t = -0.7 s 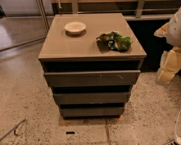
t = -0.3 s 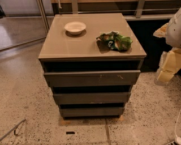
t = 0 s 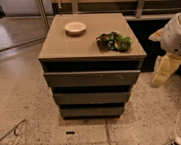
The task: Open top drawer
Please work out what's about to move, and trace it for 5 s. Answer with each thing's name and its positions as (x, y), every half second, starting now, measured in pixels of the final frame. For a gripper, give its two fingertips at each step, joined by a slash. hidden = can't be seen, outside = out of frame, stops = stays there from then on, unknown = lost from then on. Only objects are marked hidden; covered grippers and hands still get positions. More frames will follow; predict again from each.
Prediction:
robot gripper: (149, 38)/(154, 86) (139, 45)/(143, 90) (133, 51)/(136, 94) (129, 57)/(132, 97) (125, 62)/(128, 101) (121, 65)/(125, 101) (118, 67)/(122, 102) (118, 68)/(122, 100) (118, 67)/(121, 97) (116, 65)/(120, 94) (115, 66)/(118, 94)

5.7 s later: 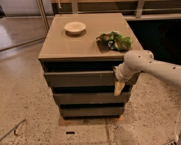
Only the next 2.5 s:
grey drawer: (92, 78) (92, 78) (92, 78) (92, 80) (92, 82) (92, 86)
robot gripper: (113, 67)/(116, 95) (113, 68)/(117, 96) (113, 68)/(117, 97) (113, 71)/(120, 100) (115, 74)/(123, 104) (118, 80)/(128, 108)

